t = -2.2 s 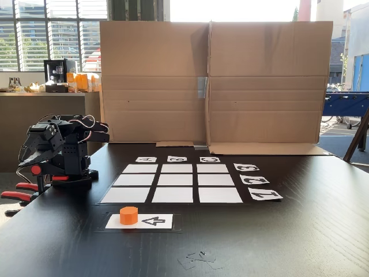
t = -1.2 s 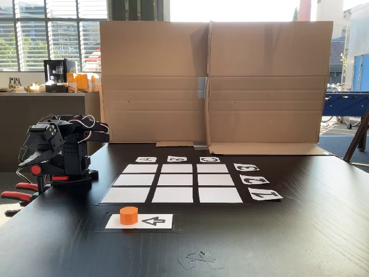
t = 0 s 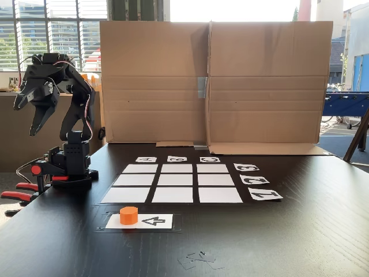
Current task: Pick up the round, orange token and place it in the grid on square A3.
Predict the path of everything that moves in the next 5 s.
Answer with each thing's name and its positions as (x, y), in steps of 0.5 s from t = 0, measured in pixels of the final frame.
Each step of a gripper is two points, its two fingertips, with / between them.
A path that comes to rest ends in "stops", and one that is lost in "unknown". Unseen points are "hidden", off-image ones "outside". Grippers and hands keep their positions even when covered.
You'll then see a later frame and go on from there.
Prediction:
orange token: (129, 216) (129, 216) (129, 216) (129, 216) (129, 216) (129, 216) (128, 216) (128, 215) (127, 215) (125, 216) (123, 187)
black robot gripper: (32, 135)/(16, 110) (52, 139)/(56, 114) (78, 149)/(104, 128) (98, 160)/(132, 141) (107, 175)/(145, 158) (110, 191)/(150, 178) (113, 201)/(152, 192) (115, 208)/(145, 203) (117, 214)/(139, 213) (116, 220)/(133, 222) (113, 193)/(132, 190)

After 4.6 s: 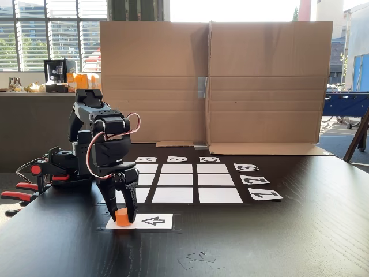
orange token: (123, 217) (123, 180) (134, 147) (144, 135) (143, 140) (139, 149) (135, 157) (135, 163) (137, 165) stops
black robot gripper: (115, 221)/(131, 223) (113, 186)/(132, 182) (126, 152)/(144, 147) (140, 139)/(150, 134) (142, 144)/(147, 140) (139, 153)/(143, 149) (137, 162)/(138, 157) (137, 166)/(137, 162) (139, 169)/(139, 162) (146, 163)/(147, 144) (160, 122)/(159, 89)

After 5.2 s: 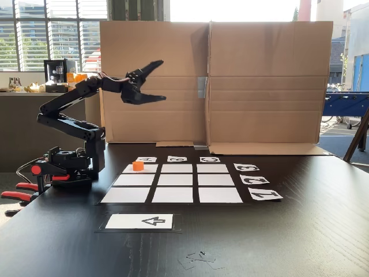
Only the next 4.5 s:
black robot gripper: (166, 98)/(163, 61) (97, 114)/(94, 95) (41, 130)/(37, 126) (34, 147)/(31, 143) (26, 164)/(25, 159) (23, 171)/(23, 166) stops

